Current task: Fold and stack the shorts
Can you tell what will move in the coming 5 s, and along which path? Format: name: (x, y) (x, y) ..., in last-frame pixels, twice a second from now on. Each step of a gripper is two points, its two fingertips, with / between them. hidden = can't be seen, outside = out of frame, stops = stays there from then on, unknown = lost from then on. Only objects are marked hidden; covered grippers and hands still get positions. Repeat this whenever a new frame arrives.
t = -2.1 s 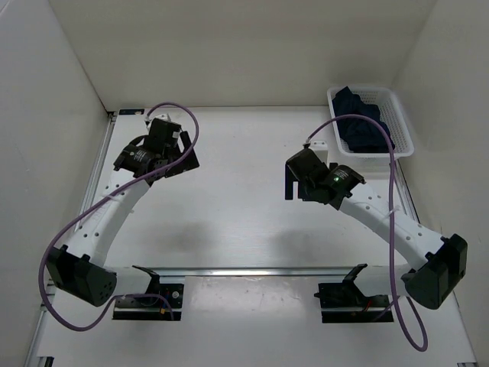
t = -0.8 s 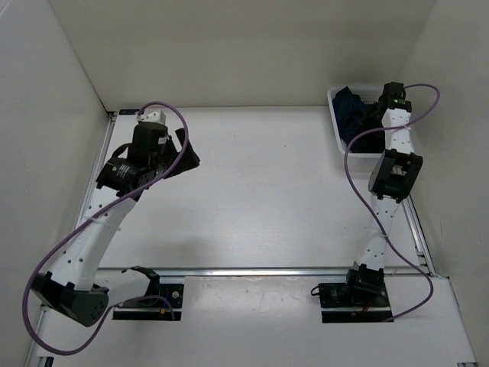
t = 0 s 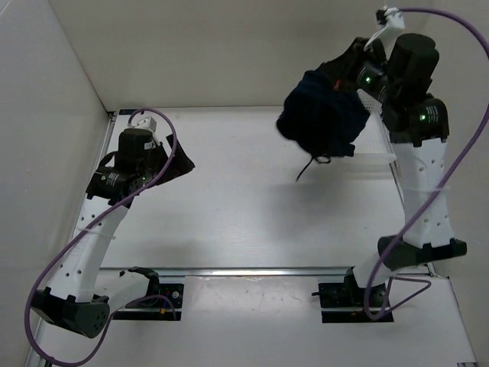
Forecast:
navy blue shorts: (322, 115) (263, 206) (253, 216) (253, 216) (252, 203) (243, 152) (220, 169) (219, 173) (223, 174) (267, 179) (264, 189)
robot's left gripper: (168, 174)/(192, 164) (173, 181)/(190, 174) (193, 219)/(215, 215) (192, 246)/(214, 238) (203, 231)/(205, 231) (184, 110)/(186, 109) (179, 212)/(197, 200) (183, 228)/(200, 213) (203, 222)/(203, 222) (287, 229)/(293, 228) (206, 196)/(218, 189)
robot's right gripper: (322, 66)/(322, 66) (279, 175)/(293, 176) (259, 224)/(275, 223) (260, 218)/(266, 217) (267, 204)/(267, 204) (279, 93)/(279, 93) (271, 203)/(285, 201) (284, 201)/(304, 206) (274, 196)/(294, 199) (333, 176)/(352, 187) (325, 205)/(342, 216)

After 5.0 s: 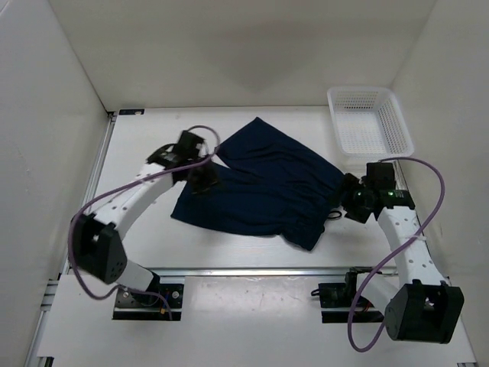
navy blue shorts: (264, 189) (264, 189) (265, 188) (265, 188) (259, 180) (251, 169) (239, 169) (212, 210) (227, 207) (233, 208) (233, 208)
robot's left gripper: (213, 195)/(225, 188) (175, 220)/(191, 207) (185, 217)/(186, 216) (186, 215)/(186, 215) (185, 215)/(185, 215) (175, 182)/(175, 182) (114, 122)/(114, 122) (92, 117)/(92, 117) (160, 126)/(165, 121) (157, 141)/(158, 140) (172, 204)/(179, 199)
robot's right gripper: (327, 203)/(344, 214) (299, 228)/(313, 240) (294, 241)/(303, 255) (296, 237)/(300, 254) (303, 238)/(304, 242) (313, 194)/(313, 194) (326, 167)/(327, 167) (340, 181)/(340, 181) (294, 161)/(312, 168) (302, 173)/(316, 178) (290, 212)/(309, 218)

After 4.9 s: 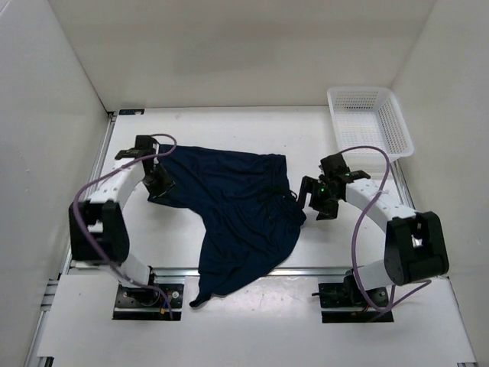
navy blue shorts: (233, 208) (234, 208) (241, 194) (249, 180) (248, 181) (248, 181) (248, 181) (239, 186) stops
robot's left gripper: (168, 200)/(176, 195) (177, 187)/(182, 183) (194, 150)/(201, 146) (196, 138)/(211, 134) (243, 204)/(256, 207) (244, 207)/(253, 208) (236, 207)/(236, 207) (158, 177)/(161, 176) (161, 182)/(168, 179) (179, 249)/(197, 236) (182, 259)/(196, 246)
robot's right gripper: (295, 211)/(315, 217) (292, 217)/(292, 217) (306, 193)/(306, 193) (308, 191)/(308, 191) (309, 198)/(309, 198) (310, 200)/(310, 200) (310, 200)/(310, 200) (310, 200)/(310, 200) (309, 202)/(309, 202) stops

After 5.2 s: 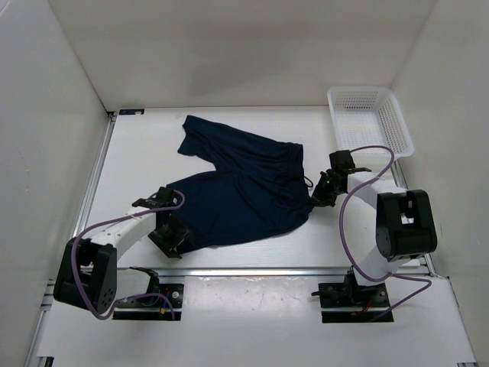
navy blue shorts: (238, 187) (245, 192) (251, 188) (255, 178) (258, 169) (261, 169) (261, 169) (263, 162) (266, 157) (258, 206) (257, 206)
robot's left gripper: (180, 256)/(192, 244) (183, 240)/(183, 240) (173, 209)/(173, 209) (188, 135)/(188, 135) (190, 134)/(209, 124) (186, 165)/(207, 157) (195, 173)/(210, 167) (200, 156)/(200, 156) (187, 152)/(187, 152) (188, 213)/(189, 213) (174, 205)/(196, 194)
robot's right gripper: (309, 204)/(309, 204) (314, 210)/(314, 210) (323, 226)/(323, 226) (331, 202)/(331, 202) (325, 147)/(342, 159) (333, 180)/(351, 194) (315, 185)/(331, 199) (318, 185)/(319, 186) (320, 172)/(322, 173) (317, 221)/(332, 232) (331, 181)/(338, 185)

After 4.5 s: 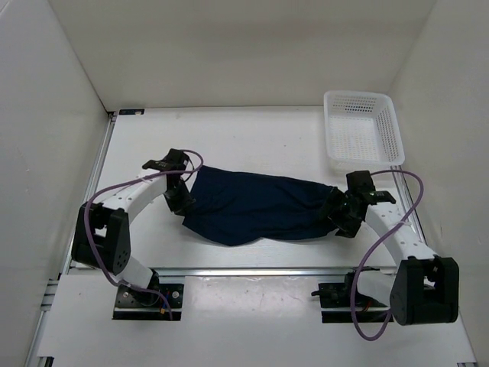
navy blue shorts: (258, 206) (257, 206) (256, 206) (256, 206) (256, 206) (256, 206) (256, 206) (256, 204) (258, 202) (253, 203) (239, 206)
robot's left gripper: (187, 215)/(190, 213) (173, 203)/(195, 193) (170, 200)/(193, 189) (171, 200)/(194, 190) (173, 199)/(196, 190) (175, 201)/(198, 192) (174, 203)/(197, 194) (178, 194)/(185, 190) (195, 207)/(195, 207) (203, 208)/(203, 208) (204, 207)/(204, 207)
robot's right gripper: (317, 219)/(335, 232) (333, 176)/(334, 177) (320, 148)/(320, 148) (337, 149)/(337, 149) (316, 165)/(333, 172) (326, 210)/(345, 224) (319, 217)/(333, 230) (331, 210)/(332, 212) (338, 194)/(340, 195) (284, 177)/(287, 177) (234, 182)/(237, 182)

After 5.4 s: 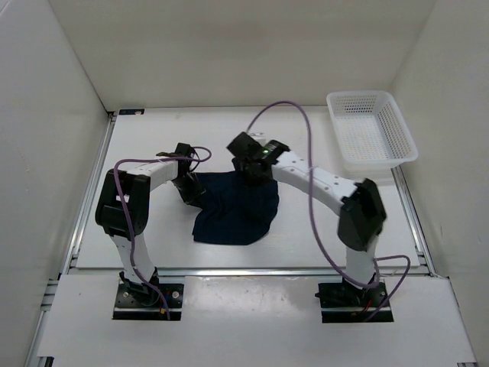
navy blue shorts: (237, 205) (253, 202) (267, 201) (262, 203) (249, 206) (238, 208) (237, 206) (236, 206) (235, 209) (237, 214) (237, 215)
robot's left gripper: (204, 207)/(204, 207) (214, 206)/(214, 206) (214, 203)/(216, 202) (206, 202)/(206, 202) (208, 202)/(208, 202) (183, 195)/(186, 193) (192, 179)/(202, 176) (212, 197)/(212, 197) (214, 185)/(214, 185) (204, 216)/(208, 215) (202, 196)/(202, 196)
robot's right gripper: (251, 185)/(254, 185) (313, 178)/(317, 179) (318, 177)/(322, 177) (319, 175)/(323, 175) (277, 171)/(280, 171) (218, 185)/(239, 181) (268, 184)/(282, 184) (265, 201)/(285, 205) (263, 207)/(263, 207) (266, 212)/(284, 215) (276, 199)/(277, 199)

